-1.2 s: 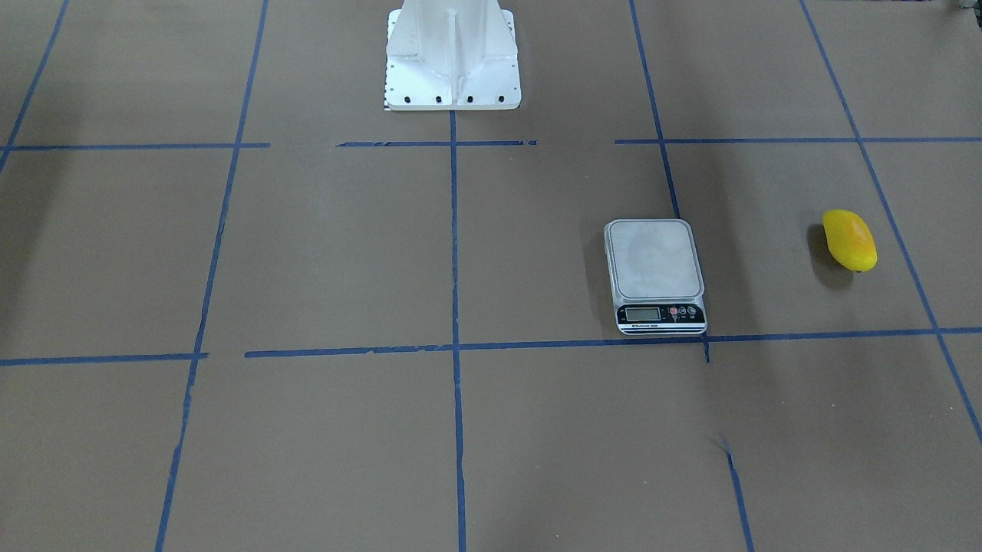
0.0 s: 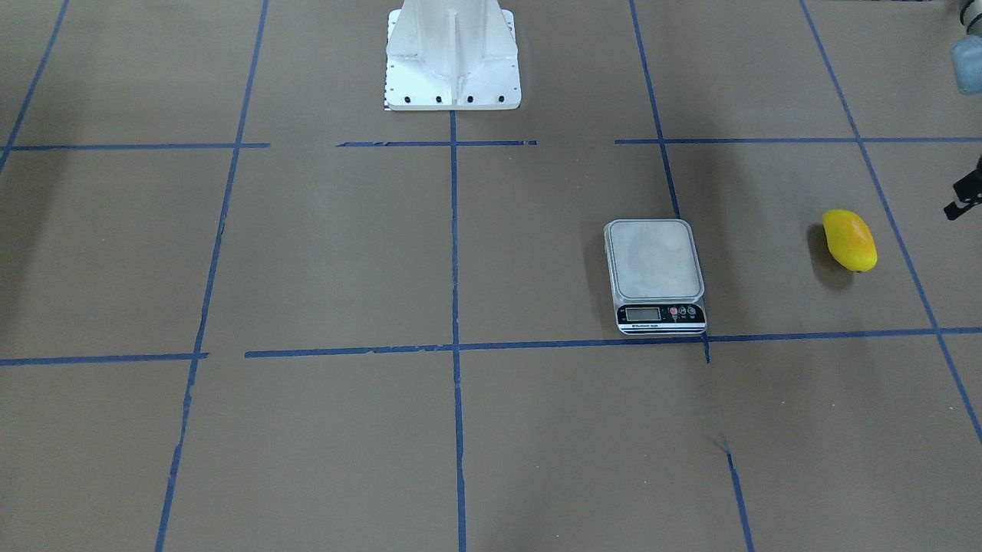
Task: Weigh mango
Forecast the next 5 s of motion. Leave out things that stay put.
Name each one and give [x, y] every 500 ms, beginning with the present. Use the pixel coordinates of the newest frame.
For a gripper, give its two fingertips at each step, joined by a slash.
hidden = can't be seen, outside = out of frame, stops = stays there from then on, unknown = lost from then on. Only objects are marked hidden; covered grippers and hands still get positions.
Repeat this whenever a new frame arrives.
yellow mango: [850, 241] [850, 241] [846, 238] [842, 236] [838, 233] [830, 219] [787, 222] [707, 247] [667, 257] stops
robot's left gripper: outside/[951, 215] [910, 225]/[863, 220] [880, 231]/[834, 226] [868, 237]/[821, 232] [849, 241]/[819, 236] [841, 212]/[809, 207] [785, 227]/[751, 226] [702, 257]/[669, 257] [672, 257]/[641, 258] [694, 251]/[644, 250] [839, 252]/[775, 246]

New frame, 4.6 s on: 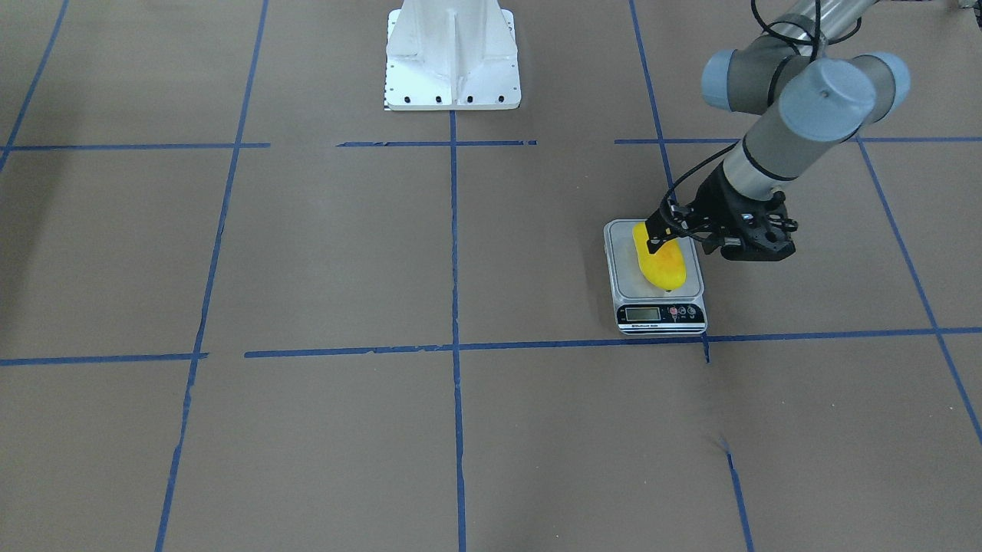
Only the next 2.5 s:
robot's left gripper: [701, 252]/[650, 250] [863, 252]/[797, 245] outside outside outside outside

